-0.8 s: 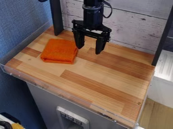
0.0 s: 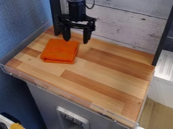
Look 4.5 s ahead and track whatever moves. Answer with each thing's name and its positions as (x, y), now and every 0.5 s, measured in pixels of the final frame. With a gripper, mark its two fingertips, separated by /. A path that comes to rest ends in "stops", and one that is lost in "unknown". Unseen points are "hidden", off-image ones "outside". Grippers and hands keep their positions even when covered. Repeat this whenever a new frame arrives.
folded orange cloth: (60, 51) (60, 51) (60, 51) (60, 51) (60, 51) (60, 51) (61, 54) (62, 58) (63, 59) (63, 60)
black robot gripper: (67, 41)/(85, 44) (59, 38)/(77, 39) (56, 39)/(71, 39) (61, 45)/(66, 45) (63, 48)/(66, 48) (64, 52)/(67, 52) (65, 57)/(68, 57) (68, 62)/(72, 63) (73, 60)/(84, 64) (79, 58)/(97, 64)

